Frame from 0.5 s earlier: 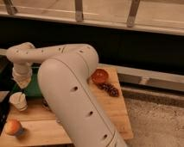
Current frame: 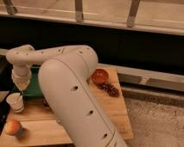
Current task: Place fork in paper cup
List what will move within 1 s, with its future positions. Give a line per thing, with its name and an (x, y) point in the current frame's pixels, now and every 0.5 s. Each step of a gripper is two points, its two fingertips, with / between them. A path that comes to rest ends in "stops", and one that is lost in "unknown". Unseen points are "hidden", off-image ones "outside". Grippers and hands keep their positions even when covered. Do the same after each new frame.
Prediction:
black fork: (20, 98) (18, 99) (17, 101)
robot's right gripper: (19, 89)/(25, 87) (14, 92)/(27, 87) (14, 92)/(28, 87)

